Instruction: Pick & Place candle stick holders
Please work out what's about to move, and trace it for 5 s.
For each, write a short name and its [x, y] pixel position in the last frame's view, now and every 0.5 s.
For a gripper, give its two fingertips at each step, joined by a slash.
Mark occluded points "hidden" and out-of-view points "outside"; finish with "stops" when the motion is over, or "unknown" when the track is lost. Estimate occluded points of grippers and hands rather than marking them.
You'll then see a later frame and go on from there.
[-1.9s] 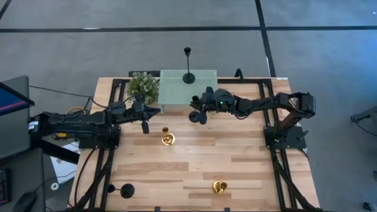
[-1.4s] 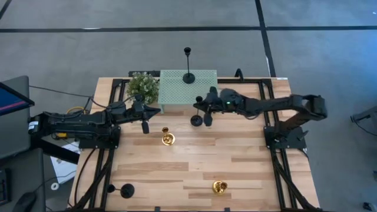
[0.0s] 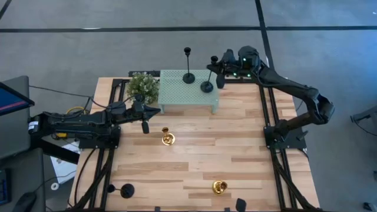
black candlestick holder: [210, 76] [211, 72] [211, 69] [212, 65] [211, 66] [211, 67] stops
robot's right gripper: [207, 66]/[207, 66] [213, 58]/[213, 58] [213, 55]/[213, 55] [208, 56]/[208, 56] [208, 56]/[208, 56] [206, 58]/[206, 58] [207, 58]/[207, 58] [206, 58]/[207, 58] [206, 60]/[208, 56] [212, 60]/[215, 54] [220, 71]/[222, 66]

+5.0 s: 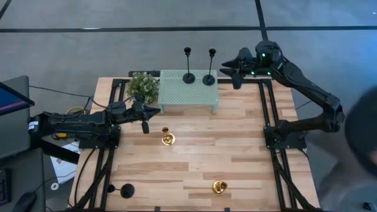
robot's left gripper: [161, 110]/[161, 110] [161, 110]/[161, 110] [161, 110]/[161, 110] [161, 110]/[161, 110] [161, 110]/[161, 110] [161, 109]/[161, 109] [160, 105]/[160, 105] [173, 90]/[173, 90] [183, 73]/[183, 74] [181, 68]/[184, 74] [185, 60]/[189, 66]
robot's right gripper: [220, 71]/[222, 66] [218, 82]/[219, 78] [216, 88]/[217, 84] [216, 85]/[216, 82] [219, 80]/[220, 77] [207, 88]/[208, 85] [209, 85]/[210, 82] [213, 83]/[214, 81] [222, 85]/[223, 83] stops

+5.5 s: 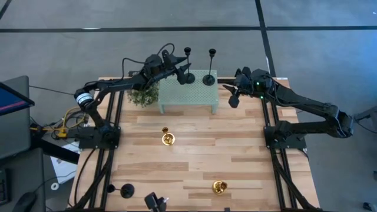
black candlestick holder: [188, 67] [188, 67] [188, 66] [185, 66] [182, 67] [181, 68] stops
robot's left gripper: [188, 59]/[192, 64] [189, 59]/[191, 62] [190, 61]/[191, 61] [189, 62]/[189, 63] [184, 63]/[184, 64] [183, 63]/[183, 63] [182, 62]/[183, 62] [183, 63]/[183, 63] [182, 62]/[184, 65] [178, 61]/[182, 65] [167, 75]/[170, 80]
robot's right gripper: [223, 85]/[224, 83] [223, 85]/[224, 83] [223, 85]/[224, 83] [223, 85]/[224, 83] [223, 84]/[224, 82] [223, 84]/[224, 82] [223, 84]/[224, 82] [223, 84]/[224, 82] [223, 84]/[224, 82] [223, 86]/[225, 81] [219, 80]/[222, 75]

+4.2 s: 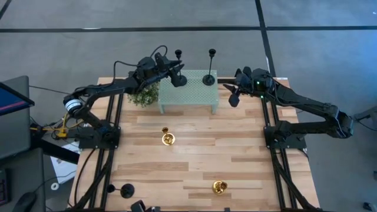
black candlestick holder: [210, 69] [210, 69] [210, 69] [210, 69] [210, 69] [208, 69] [204, 70] [201, 70] [199, 70] stops
robot's left gripper: [182, 61]/[184, 65] [173, 64]/[177, 70] [168, 81]/[170, 85] [168, 88]/[170, 91] stops
robot's right gripper: [223, 85]/[224, 82] [222, 84]/[225, 79] [213, 79]/[216, 74] [207, 70]/[212, 63] [207, 64]/[209, 62] [205, 66]/[206, 66] [203, 66]/[203, 66] [197, 65]/[197, 65] stops

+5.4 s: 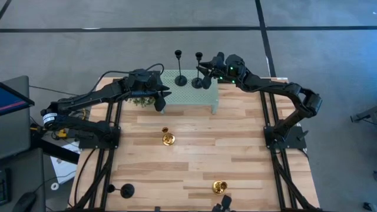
robot's left gripper: [169, 89]/[171, 93] [169, 89]/[171, 93] [169, 89]/[171, 93] [169, 89]/[171, 93] [169, 89]/[171, 93] [169, 89]/[171, 93] [169, 89]/[171, 93] [169, 89]/[171, 93] [168, 90]/[169, 94] [168, 88]/[169, 92] [149, 96]/[149, 98]
robot's right gripper: [196, 67]/[198, 64] [198, 67]/[201, 63] [198, 65]/[200, 61] [195, 69]/[197, 66] [196, 68]/[196, 67] [196, 66]/[196, 66] [196, 67]/[196, 66] [195, 68]/[197, 65] [207, 70]/[209, 65] [217, 79]/[219, 75] [217, 92]/[218, 88]

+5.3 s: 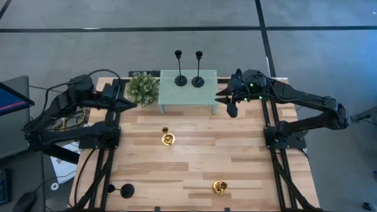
robot's left gripper: [139, 106]/[139, 106] [129, 123]/[129, 123] [142, 118]/[142, 118] [162, 126]/[162, 126] [153, 157]/[153, 157] [131, 162]/[131, 162] [120, 170]/[120, 170] [110, 175]/[110, 176] [111, 184]/[111, 184] [111, 182]/[111, 182] [108, 184]/[108, 184]
robot's right gripper: [215, 100]/[216, 95] [210, 108]/[210, 104] [203, 114]/[204, 109] [199, 115]/[200, 110] [199, 114]/[199, 109] [197, 112]/[198, 107] stops

